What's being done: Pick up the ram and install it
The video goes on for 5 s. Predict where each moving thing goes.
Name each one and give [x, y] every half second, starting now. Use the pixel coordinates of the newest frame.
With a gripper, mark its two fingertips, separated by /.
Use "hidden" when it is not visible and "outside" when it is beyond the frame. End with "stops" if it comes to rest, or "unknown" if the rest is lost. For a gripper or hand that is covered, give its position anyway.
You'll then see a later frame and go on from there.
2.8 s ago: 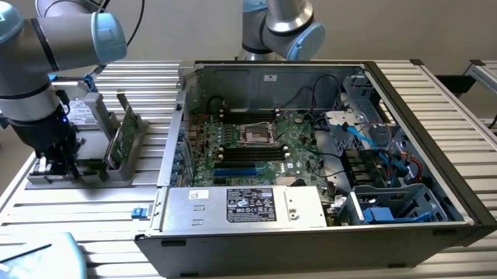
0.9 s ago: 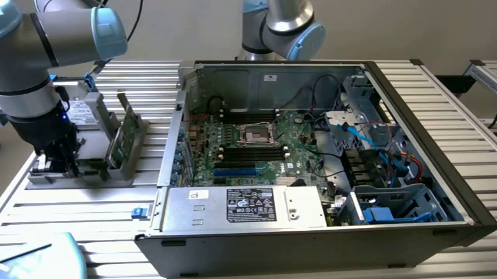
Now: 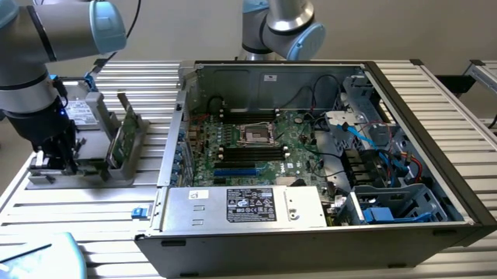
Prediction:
green RAM stick: [65, 170] [64, 167] [62, 165] [61, 162] [59, 159] [60, 154] [61, 148] [65, 142] [69, 136] [75, 130] [81, 125]
gripper: [70, 171]/[69, 172] [69, 169]/[68, 170] [67, 166]/[66, 167] [65, 162]/[64, 164] [66, 159]/[65, 161] [67, 154]/[66, 156] [69, 148]/[69, 150] [73, 142]/[72, 143] [78, 136]/[77, 138] [85, 131]/[84, 132] [92, 125]/[91, 126]

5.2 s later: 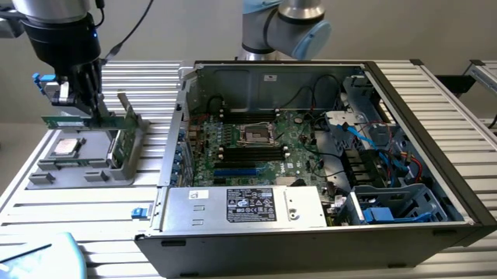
green RAM stick: [84, 122] [91, 117] [99, 110] [106, 103] [115, 97] [124, 91] [139, 89] [154, 87] [169, 87] [184, 86] [199, 85]
gripper: [95, 122]/[94, 124] [102, 116]/[102, 118] [110, 110]/[110, 111] [118, 103]/[118, 105] [126, 97]/[126, 98] [136, 90]/[135, 92] [150, 89]/[150, 91] [165, 88]/[165, 90] [179, 87]/[179, 89] [194, 86]/[194, 88] [208, 85]/[208, 87]

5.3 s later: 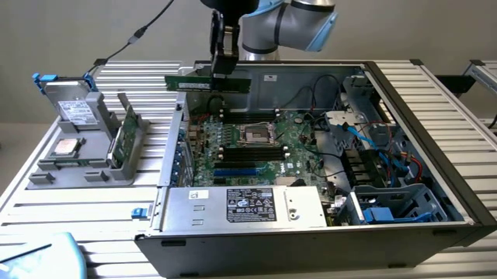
green RAM stick: [208, 84] [222, 84] [236, 83] [246, 86] [255, 90] [256, 93] [257, 97] [257, 100] [257, 103] [257, 106] [258, 110]
gripper: [217, 85]/[217, 86] [231, 84]/[231, 86] [245, 84]/[245, 85] [258, 85]/[259, 87] [264, 90]/[265, 91] [265, 93]/[266, 95] [265, 96]/[266, 98] [265, 100]/[265, 102] [265, 104]/[265, 105] [266, 106]/[266, 108] [267, 109]/[267, 111]

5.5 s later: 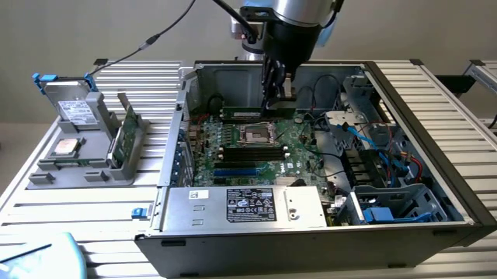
green RAM stick: [258, 113] [259, 117] [258, 120] [258, 124] [258, 127] [258, 130] [257, 133] [257, 136] [257, 140] stops
gripper: [266, 113]/[266, 114] [266, 116]/[266, 118] [265, 120]/[266, 121] [265, 123]/[265, 125] [264, 126]/[265, 128] [264, 130]/[265, 131] [264, 133]/[265, 134] [264, 136]/[265, 138] stops

